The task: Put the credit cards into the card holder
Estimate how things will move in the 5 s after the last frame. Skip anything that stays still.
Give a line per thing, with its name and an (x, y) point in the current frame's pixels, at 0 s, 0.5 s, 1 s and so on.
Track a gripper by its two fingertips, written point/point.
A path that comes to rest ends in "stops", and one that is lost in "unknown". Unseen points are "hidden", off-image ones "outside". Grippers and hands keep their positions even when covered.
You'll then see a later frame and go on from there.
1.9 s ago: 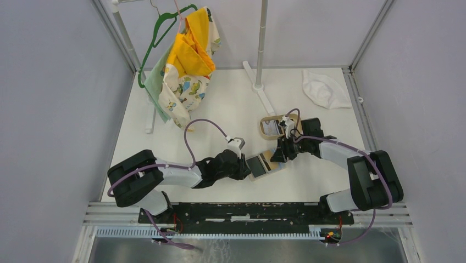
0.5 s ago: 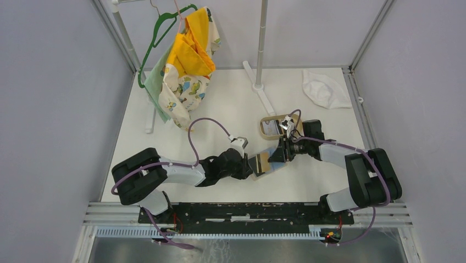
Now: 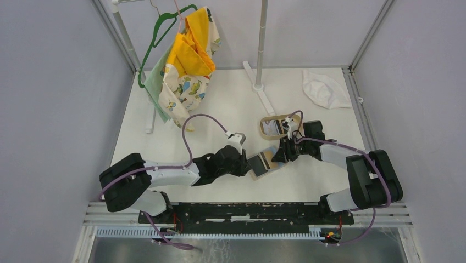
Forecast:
robot's left gripper: (250, 166)/(250, 166) (264, 163)/(264, 163) (264, 162)/(264, 162) (265, 161)/(265, 161) (265, 161)/(265, 161) (263, 164)/(263, 164) (262, 165)/(262, 165) (260, 165)/(260, 165) (248, 162)/(250, 162) (249, 166)/(250, 166) (235, 156)/(243, 159)
robot's right gripper: (272, 159)/(276, 157) (274, 156)/(279, 152) (273, 159)/(278, 155) (273, 158)/(277, 155) (269, 157)/(272, 155) (268, 158)/(270, 157) (265, 165)/(266, 163) (263, 169)/(265, 166) (261, 173)/(263, 169) (266, 163)/(268, 156) (267, 129)/(275, 112)

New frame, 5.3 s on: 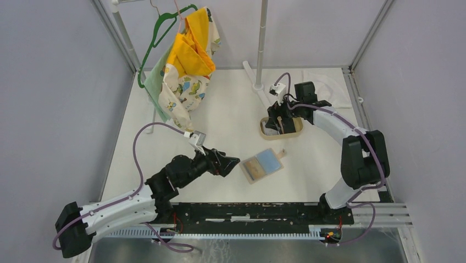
robot's left gripper: (226, 153)/(239, 158) (224, 159)/(237, 164) (225, 159)/(238, 164) (226, 160)/(239, 165) (226, 160)/(239, 165) (237, 146)/(252, 147) (245, 134)/(256, 134) (254, 133)/(255, 133) stops
robot's right gripper: (266, 125)/(275, 114) (267, 129)/(277, 124) (267, 128)/(276, 126) (265, 130)/(271, 130) (264, 129)/(269, 130) (266, 128)/(273, 127) (265, 130)/(271, 129) (264, 130)/(270, 130) (263, 129)/(268, 130) (258, 130)/(262, 131) (260, 134)/(265, 134)

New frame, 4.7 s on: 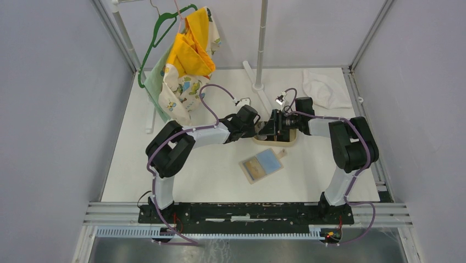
robot's right gripper: (259, 133)/(263, 133) (259, 134)/(264, 134) (260, 134)/(264, 134) (261, 132)/(266, 132) (259, 135)/(263, 135) (262, 134)/(264, 134) (263, 133)/(265, 133) (259, 137)/(262, 137) (268, 134)/(268, 134) (269, 133)/(271, 133) (271, 132)/(271, 132)

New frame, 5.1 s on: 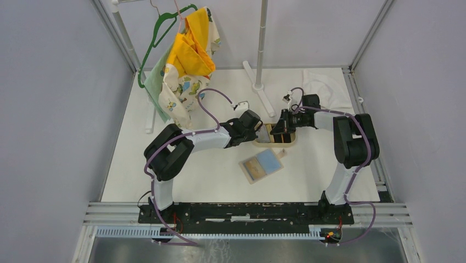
gold credit card: (271, 133) (274, 126) (273, 124) (268, 129) (263, 135) (259, 140) (258, 142) (258, 144) (258, 145) (261, 147) (257, 153)
robot's left gripper: (253, 134)/(253, 134) (252, 132)/(254, 132) (254, 125)/(263, 124) (246, 145)/(252, 153) (254, 150)/(259, 165) (254, 143)/(259, 152) (255, 146)/(259, 153) (248, 146)/(254, 159) (263, 148)/(263, 148) (262, 152)/(262, 152) (256, 159)/(256, 159)
robot's right gripper: (271, 132)/(271, 132) (279, 125)/(279, 125) (278, 122)/(278, 122) (274, 122)/(274, 122) (266, 136)/(266, 136) (264, 139)/(264, 139) (263, 139)/(263, 139) (263, 140)/(263, 140) (262, 141)/(262, 141) (266, 148)/(263, 130) (262, 150)/(259, 135)

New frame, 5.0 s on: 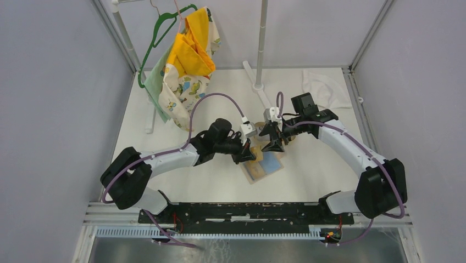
gold credit card: (256, 153) (257, 152) (263, 160) (266, 162) stops
robot's left gripper: (256, 159)/(256, 159) (256, 157)/(256, 157) (237, 147)/(247, 158) (249, 169)/(252, 171) (243, 166)/(248, 168) (236, 168)/(244, 170) (237, 168)/(243, 169) (232, 164)/(244, 168) (233, 165)/(241, 168) (234, 168)/(241, 170) (238, 167)/(244, 169)
robot's right gripper: (261, 150)/(259, 136) (257, 149)/(257, 149) (264, 156)/(264, 156) (271, 155)/(271, 155) (270, 158)/(270, 158) (270, 159)/(270, 159) (270, 159)/(270, 159) (271, 159)/(271, 159) (270, 158)/(270, 158) stops

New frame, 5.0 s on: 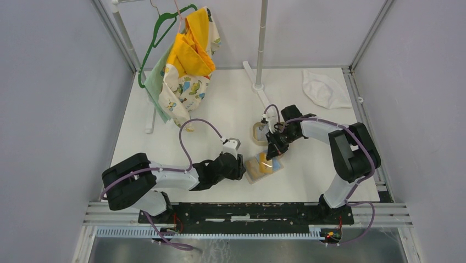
robot's left gripper: (238, 167)/(245, 169) (238, 166)/(246, 168) (240, 164)/(247, 166) (240, 164)/(247, 166) (240, 163)/(247, 165) (240, 163)/(247, 165) (240, 163)/(247, 164) (240, 163)/(246, 165) (249, 155)/(252, 156) (252, 153)/(255, 153) (255, 155)/(257, 155)

